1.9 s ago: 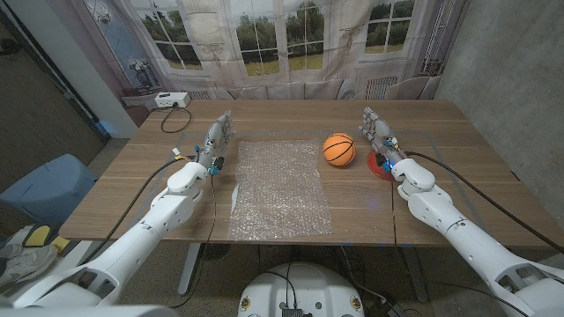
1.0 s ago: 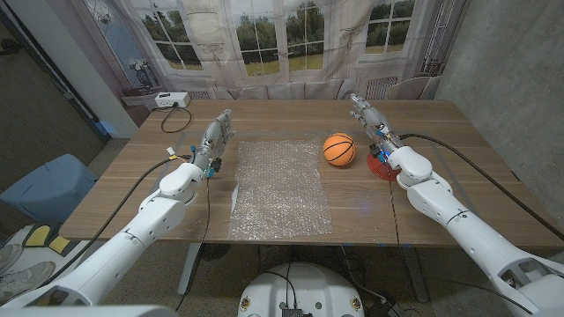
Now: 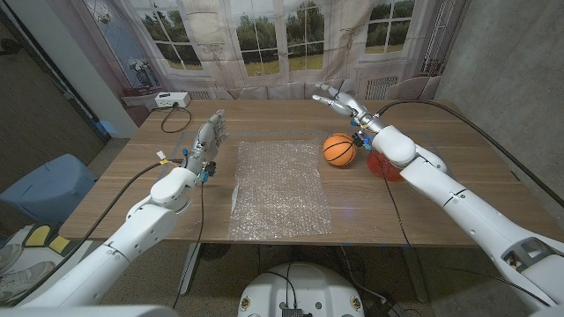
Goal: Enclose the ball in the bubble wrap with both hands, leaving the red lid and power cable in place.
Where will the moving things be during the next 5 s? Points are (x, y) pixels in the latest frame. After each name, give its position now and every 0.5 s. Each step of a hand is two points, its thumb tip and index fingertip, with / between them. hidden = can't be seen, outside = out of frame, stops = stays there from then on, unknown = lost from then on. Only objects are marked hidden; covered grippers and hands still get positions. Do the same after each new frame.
right robot hand: (313, 97)/(316, 85) (293, 108)/(295, 93) (281, 119)/(281, 103) (273, 130)/(272, 112) (270, 139)/(269, 121) (270, 147)/(268, 129) (271, 153)/(268, 136) (275, 155)/(271, 141) (280, 154)/(274, 145) (282, 151)/(276, 145) (280, 141)/(274, 137)

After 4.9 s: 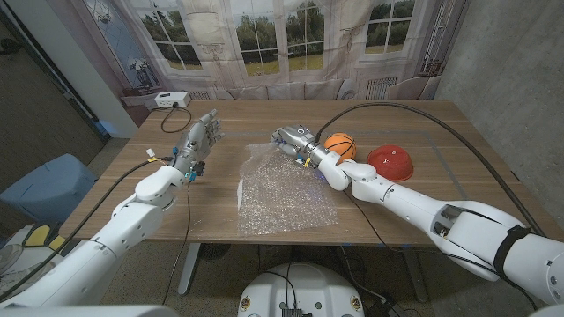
clear bubble wrap sheet: (285, 188) (287, 175) (288, 162) (290, 152) (298, 157) (305, 161) (312, 164) (318, 164) (325, 163) stops
left robot hand: (210, 117)/(216, 110) (212, 116)/(218, 109) (214, 115)/(221, 108) (217, 113)/(224, 106) (220, 113)/(228, 106) (224, 112)/(231, 105) (228, 112)/(235, 105) stops
right robot hand: (279, 144)/(272, 140) (286, 129)/(280, 124) (293, 113)/(287, 108) (301, 102)/(295, 96) (313, 108)/(307, 102) (325, 114)/(319, 109) (335, 119)/(330, 113) (343, 118)/(337, 112) (350, 118)/(344, 112) (352, 119)/(346, 111) (346, 120)/(340, 112)

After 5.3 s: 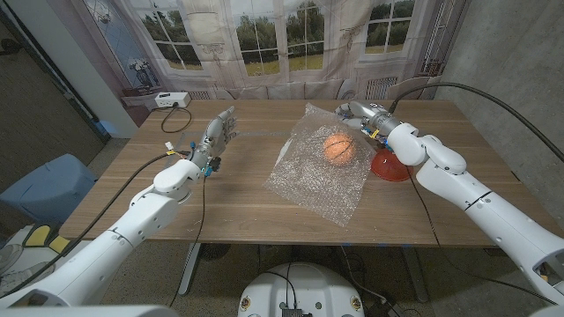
clear bubble wrap sheet: (323, 165) (322, 167) (322, 170) (322, 172) (322, 172) (321, 172) (320, 175) stops
right robot hand: (343, 121)/(337, 113) (338, 121)/(336, 108) (333, 121)/(336, 104) (327, 126)/(334, 106) (323, 138)/(331, 116) (324, 150)/(332, 125) (327, 159)/(332, 131) (326, 161)/(329, 134) stops

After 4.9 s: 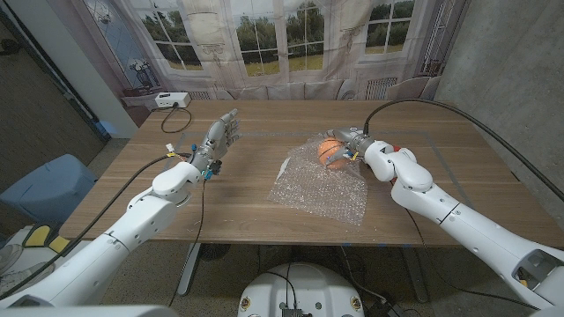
small orange basketball: (332, 153) (331, 151) (328, 136) (324, 123) (313, 111) (301, 98) (292, 90) (290, 95) (289, 109) (293, 120) (302, 133)
clear bubble wrap sheet: (322, 178) (321, 176) (316, 164) (308, 151) (297, 138) (285, 124) (273, 111) (271, 108) (276, 117) (284, 125) (294, 133)
left robot hand: (229, 117)/(237, 109) (233, 117)/(241, 110) (237, 114)/(244, 107) (250, 116)/(265, 114) (262, 120)/(280, 121) (274, 123)/(295, 129) (279, 127)/(299, 133) (275, 128)/(293, 129) (269, 129)/(290, 129) (265, 126)/(287, 127) (264, 115)/(281, 122)
right robot hand: (325, 163)/(326, 134) (323, 159)/(323, 131) (318, 145)/(321, 116) (316, 132)/(317, 104) (304, 121)/(307, 90) (292, 110)/(296, 77) (282, 102)/(287, 68) (280, 106)/(284, 71) (281, 120)/(282, 86) (287, 131)/(285, 98) (297, 143)/(293, 112)

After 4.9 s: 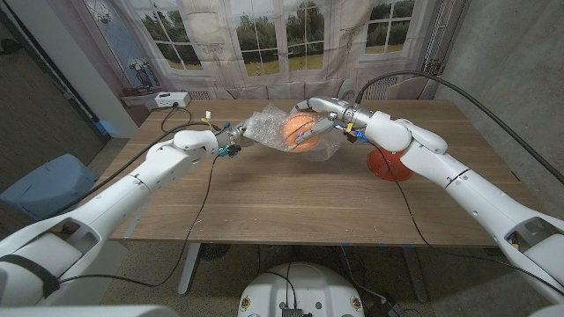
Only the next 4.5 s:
small orange basketball: (301, 132) (307, 137) (305, 151) (304, 164) stops
clear bubble wrap sheet: (293, 132) (298, 137) (296, 152) (294, 167) stops
left robot hand: (264, 114)/(282, 122) (262, 117)/(277, 122) (262, 116)/(275, 120) (262, 115)/(274, 118) (262, 114)/(275, 118) (261, 116)/(275, 119) (259, 117)/(273, 121) (254, 114)/(269, 115) (243, 110)/(256, 105) (233, 106)/(241, 97)
right robot hand: (296, 142)/(292, 111) (300, 146)/(297, 117) (300, 159)/(295, 132) (300, 172)/(293, 146) (297, 172)/(294, 147) (295, 166)/(294, 144) (293, 152)/(290, 137) (291, 124)/(287, 114) (299, 96)/(294, 92) (312, 85)/(308, 78)

